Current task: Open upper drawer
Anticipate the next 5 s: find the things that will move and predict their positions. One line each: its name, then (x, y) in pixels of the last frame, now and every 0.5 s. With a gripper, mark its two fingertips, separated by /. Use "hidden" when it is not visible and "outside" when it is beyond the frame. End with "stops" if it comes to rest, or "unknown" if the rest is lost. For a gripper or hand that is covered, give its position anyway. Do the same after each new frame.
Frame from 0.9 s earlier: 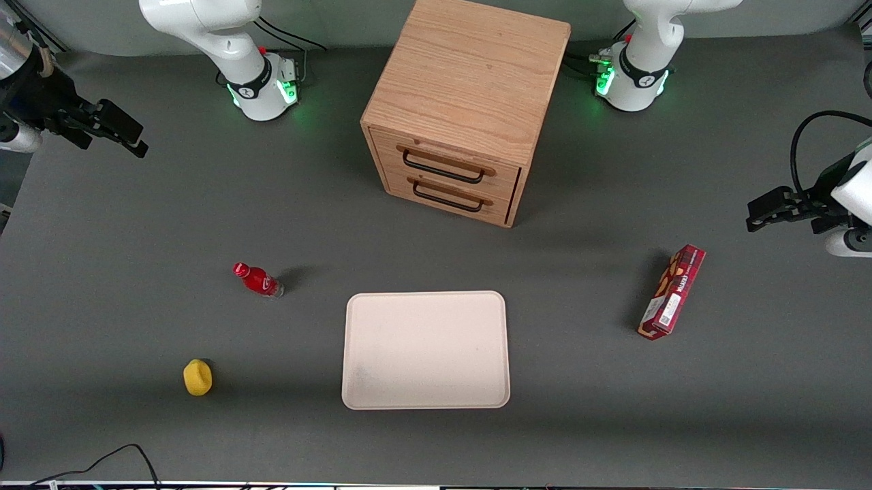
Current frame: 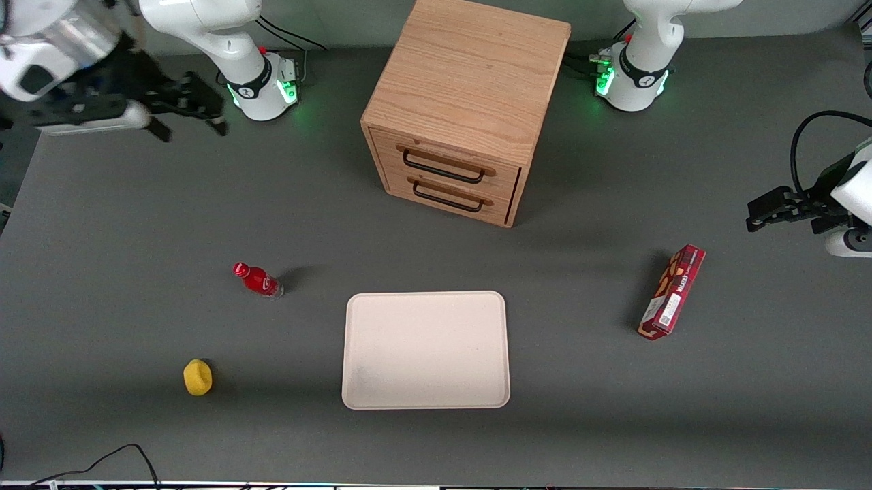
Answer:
upper wooden drawer with black handle: (458, 116) (458, 116) (458, 116) (458, 116) (458, 116) (458, 116) (452, 132) (445, 151) (440, 168) (434, 183) (429, 200)
gripper: (172, 138)/(224, 133) (313, 182)/(357, 152) (401, 209)/(430, 175) (419, 200)/(445, 165) (424, 200)/(449, 167) (424, 203)/(449, 170) (418, 217)/(443, 183) (404, 241)/(429, 208) (401, 262)/(427, 229) (389, 282)/(415, 249) (377, 301)/(403, 267)

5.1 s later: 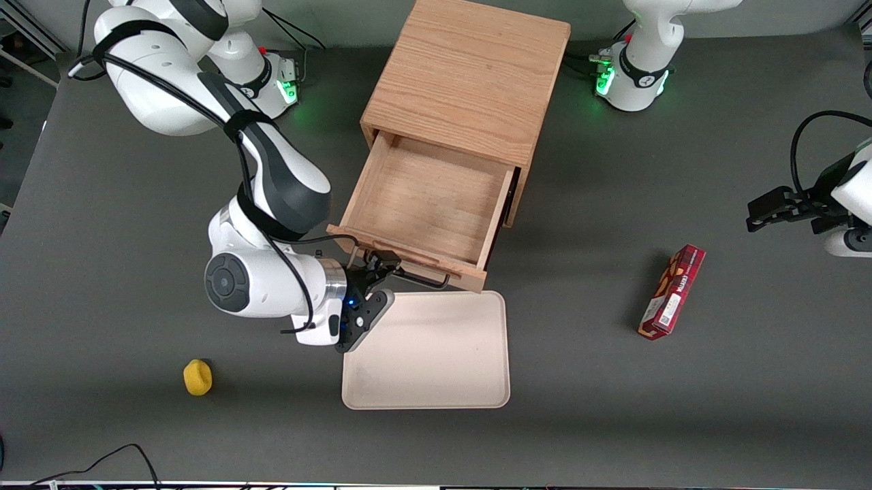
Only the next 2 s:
gripper: (374, 305)/(400, 272) (364, 318)/(392, 286) (354, 333)/(383, 301) (318, 332)/(351, 295) (219, 247)/(272, 229)

